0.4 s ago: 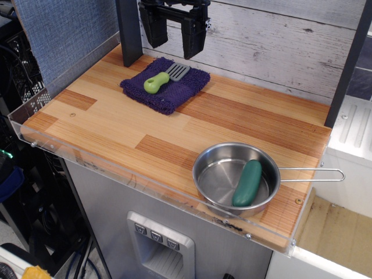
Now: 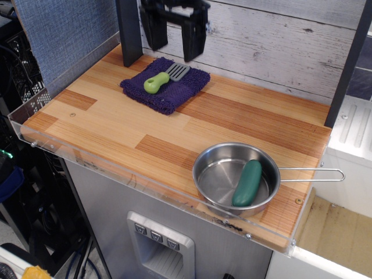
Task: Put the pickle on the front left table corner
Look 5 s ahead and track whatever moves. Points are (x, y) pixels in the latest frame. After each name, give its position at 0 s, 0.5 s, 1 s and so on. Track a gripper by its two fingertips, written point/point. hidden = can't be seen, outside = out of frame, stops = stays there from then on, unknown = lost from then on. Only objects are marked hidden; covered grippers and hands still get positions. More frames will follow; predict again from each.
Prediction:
green toy pickle: (248, 184) (248, 184) (248, 184) (248, 185) (245, 185) (239, 176) (215, 140) (151, 105) (101, 85) (71, 89) (83, 109)
steel pan with wire handle: (238, 180) (238, 180) (238, 180) (239, 180) (238, 180) (234, 177) (235, 174) (238, 173) (240, 172) stops
black robot gripper: (158, 47)/(192, 59) (184, 89)/(223, 105) (209, 131)/(253, 151) (219, 162)/(262, 186) (220, 180)/(255, 202) (225, 179)/(248, 193) (203, 142)/(225, 153) (141, 106)/(160, 115) (92, 87)/(109, 94) (62, 93)/(78, 99) (74, 113)/(90, 119)

